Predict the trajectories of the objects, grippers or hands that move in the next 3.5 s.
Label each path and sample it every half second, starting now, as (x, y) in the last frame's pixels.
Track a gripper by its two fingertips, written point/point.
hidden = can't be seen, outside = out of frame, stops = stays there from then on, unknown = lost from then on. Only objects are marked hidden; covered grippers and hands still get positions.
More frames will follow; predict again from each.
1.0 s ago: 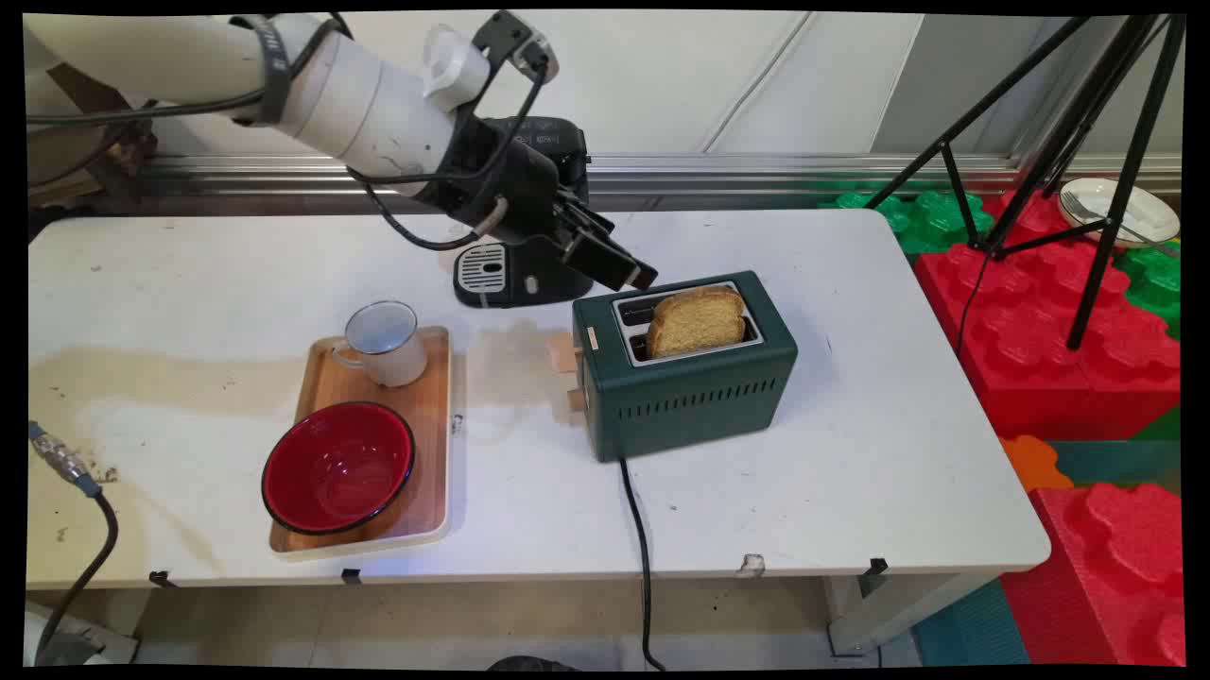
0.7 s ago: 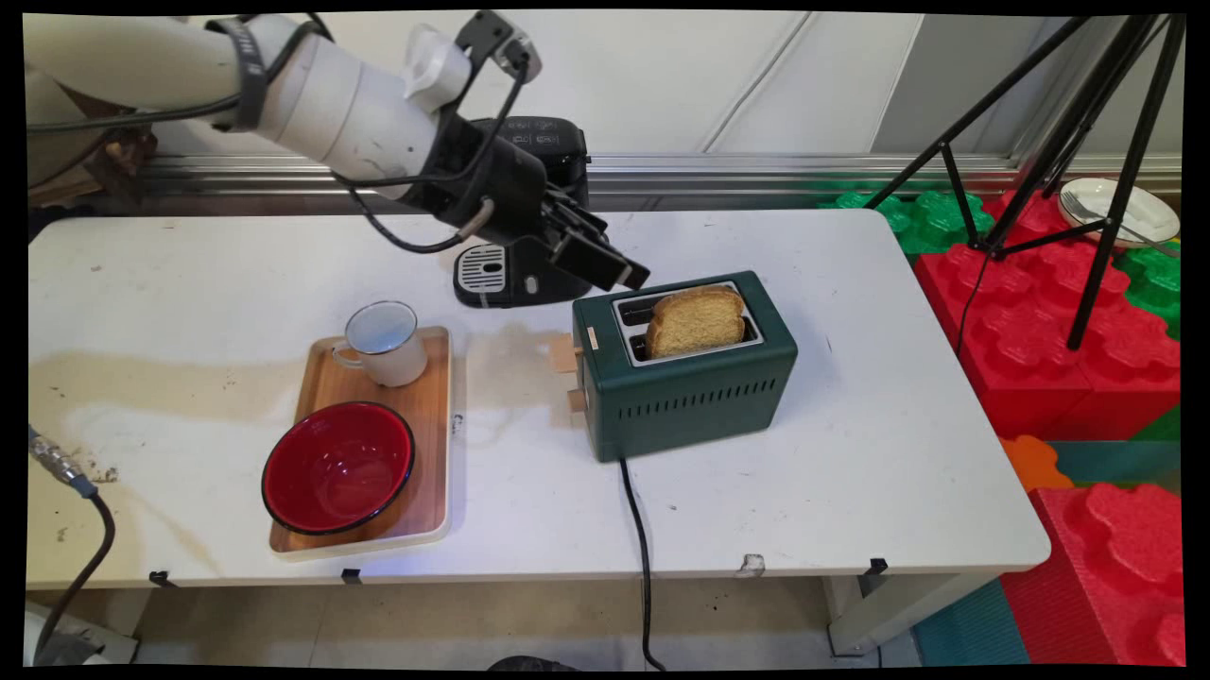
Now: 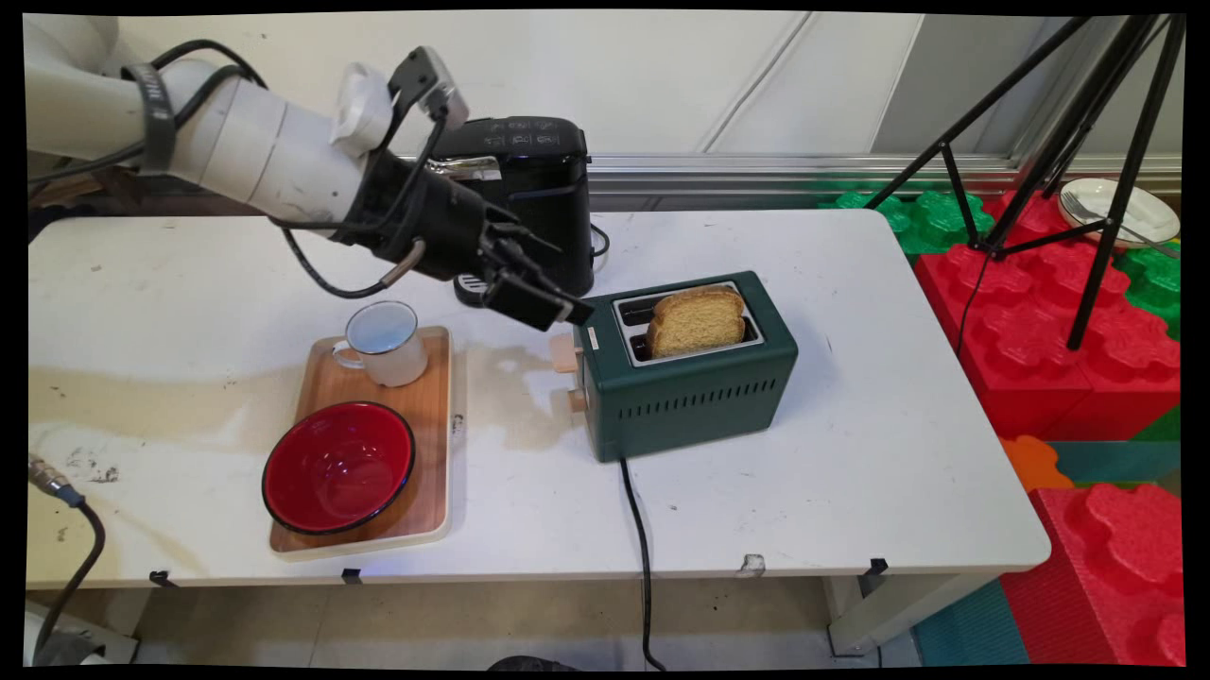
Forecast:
peach toaster lever: (562, 353) (562, 353) (562, 353) (562, 353) (562, 355) (565, 368) (567, 379) (567, 382)
black robot gripper: (586, 315)/(558, 255) (561, 328)/(542, 274) (550, 315)/(554, 306) (556, 330)/(560, 320) (562, 344)/(566, 335) (566, 360)/(570, 352) (568, 374)/(572, 367) (563, 382)/(567, 374)

